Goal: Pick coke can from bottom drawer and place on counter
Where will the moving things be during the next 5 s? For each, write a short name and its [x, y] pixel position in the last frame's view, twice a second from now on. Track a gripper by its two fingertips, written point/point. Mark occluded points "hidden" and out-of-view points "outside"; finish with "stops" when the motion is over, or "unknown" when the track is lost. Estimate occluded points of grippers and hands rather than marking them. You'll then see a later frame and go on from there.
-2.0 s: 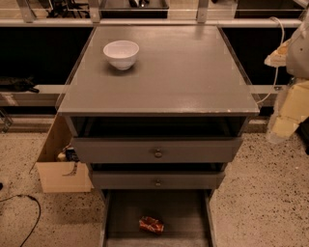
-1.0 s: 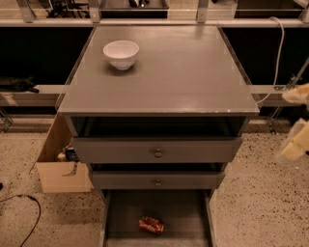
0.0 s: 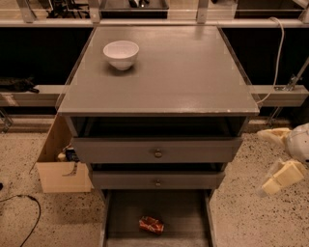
robot gripper with yellow fingers: [257, 134]/[259, 193] [251, 137]/[253, 196] [233, 149]/[233, 202] [216, 169]/[214, 214] [207, 183]/[204, 224] [203, 187]/[199, 226] [191, 198]/[183, 233] [183, 204]/[174, 235] [177, 207]/[167, 236] [171, 210]/[159, 238] [164, 215]/[152, 242]

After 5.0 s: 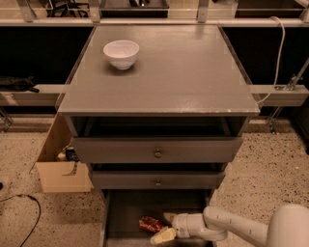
robot gripper with yellow fingers: [164, 215]/[152, 242] [158, 215]/[145, 243] [154, 210]/[138, 240] [153, 207]/[135, 237] [155, 208]/[138, 239] [158, 209]/[141, 240] [159, 209]/[142, 240] [156, 212]/[142, 236] [154, 214]/[142, 235] [153, 216]/[143, 233] [153, 217]/[143, 233]

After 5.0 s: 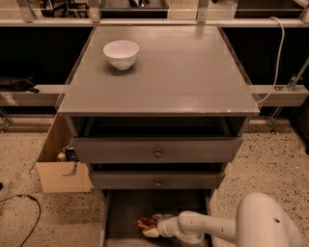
red coke can: [150, 225] [149, 223] [152, 220] [165, 213] [170, 213] [170, 214] [171, 215] [167, 219] [177, 213] [192, 202] [218, 188]
robot gripper with yellow fingers: [153, 217]/[143, 233] [152, 214]/[142, 230] [155, 211]/[145, 228] [169, 205]/[158, 221] [175, 205]/[164, 221] [175, 205]/[164, 222] [174, 204]/[165, 225] [169, 206]/[160, 231] [178, 200]/[168, 225] [194, 190]/[183, 214] [221, 175]/[208, 200]

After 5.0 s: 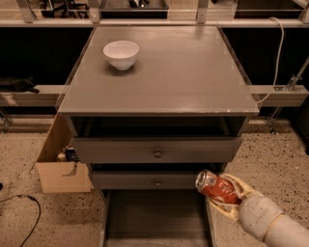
red coke can: [218, 188] [231, 183] [230, 183] [255, 138] [273, 108] [288, 85] [302, 63] [297, 13] [263, 1] [242, 1] [222, 0]
robot gripper with yellow fingers: [221, 175]/[208, 200] [234, 170]/[220, 197] [234, 169]/[220, 195] [261, 124]/[241, 151] [280, 95]/[256, 121] [295, 73]/[269, 98] [307, 51]/[282, 75] [301, 3]/[285, 28] [276, 0]/[249, 15] [255, 0]/[230, 14] [234, 0]/[211, 13]

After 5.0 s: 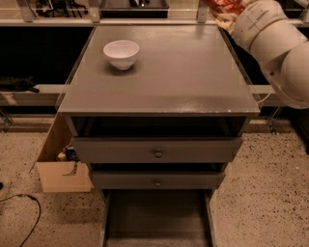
red coke can: [222, 0] [202, 2] [198, 0] [194, 0] [199, 0] hidden [210, 0] [197, 10] [184, 20] [175, 30] [175, 40]
robot gripper with yellow fingers: [234, 0]/[211, 13] [214, 0]/[192, 16] [210, 0]/[186, 12] [205, 0]/[182, 10] [209, 0]/[185, 6] [208, 0]/[184, 3] [219, 0]/[198, 11] [207, 5]/[186, 23] [194, 10]/[173, 35] [185, 17]/[166, 46] [185, 27]/[167, 55]

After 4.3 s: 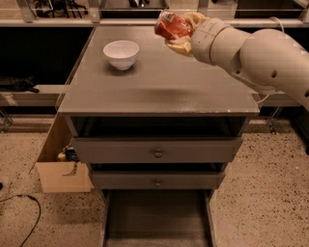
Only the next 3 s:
red coke can: [175, 27] [175, 37] [175, 47] [176, 57] [176, 66] stops
robot gripper with yellow fingers: [185, 14]/[165, 42] [185, 24]/[167, 52] [185, 34]/[168, 62] [184, 44]/[169, 71] [182, 54]/[169, 80] stops

